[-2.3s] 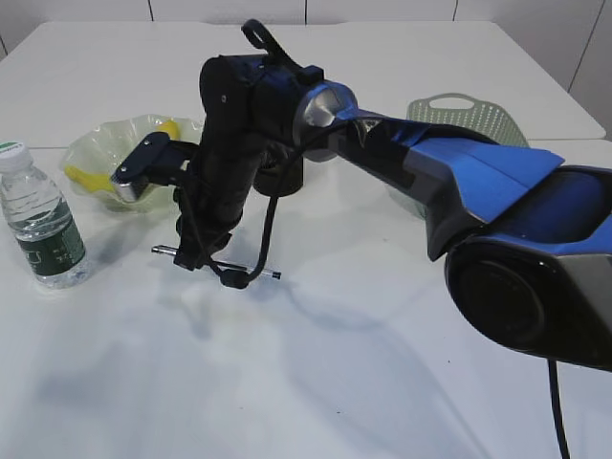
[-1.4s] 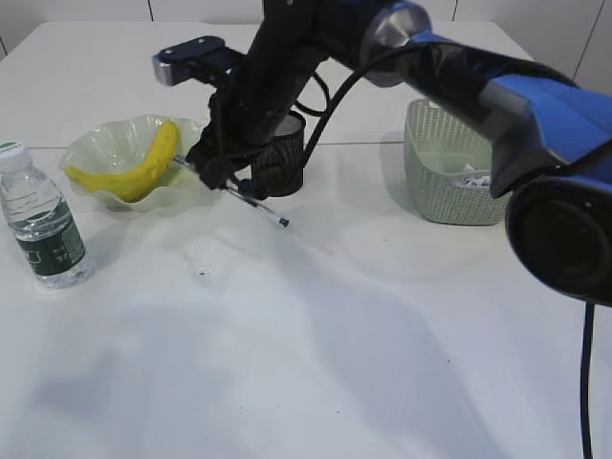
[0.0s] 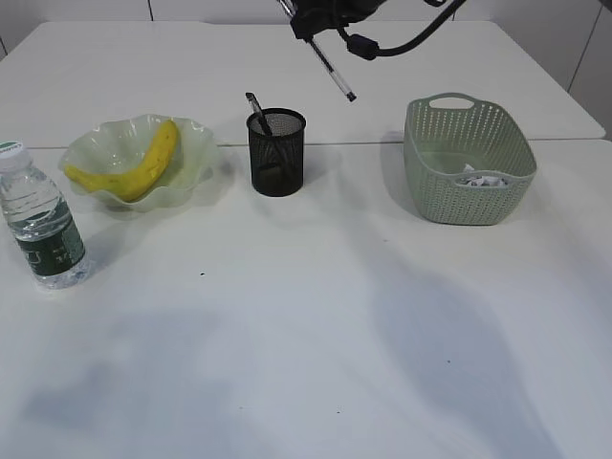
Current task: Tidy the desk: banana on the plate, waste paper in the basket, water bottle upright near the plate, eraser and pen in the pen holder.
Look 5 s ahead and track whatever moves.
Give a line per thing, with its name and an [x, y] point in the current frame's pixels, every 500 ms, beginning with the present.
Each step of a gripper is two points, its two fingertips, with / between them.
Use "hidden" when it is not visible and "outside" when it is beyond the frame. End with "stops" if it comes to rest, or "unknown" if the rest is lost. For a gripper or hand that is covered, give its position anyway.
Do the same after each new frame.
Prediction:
clear pen with black tip: [316, 49] [280, 55] [274, 59] [277, 86] [280, 104] [282, 119] [284, 134] stops
robot's right gripper: [299, 29]/[301, 28] [271, 39]/[273, 38] [266, 38]/[269, 38] [271, 70]/[274, 70] [272, 67]/[278, 67] [271, 66]/[278, 65] [269, 66]/[279, 65] [272, 74]/[283, 73] [334, 115]/[347, 115] [346, 115]/[359, 115] [381, 97]/[396, 97]

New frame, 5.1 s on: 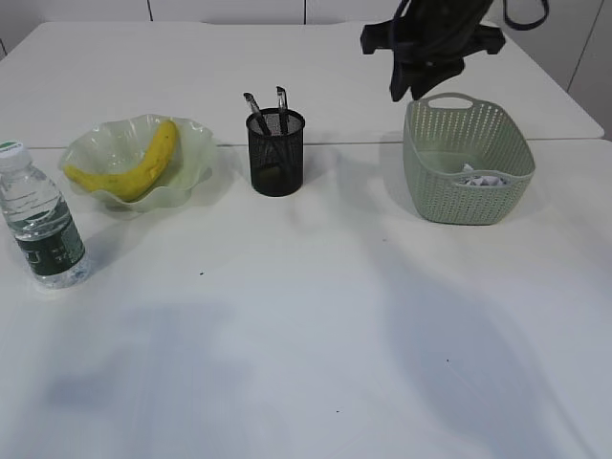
robot's right gripper: [399, 94]/[415, 93] [485, 172]/[503, 168] [575, 261]/[596, 255] outside outside stops

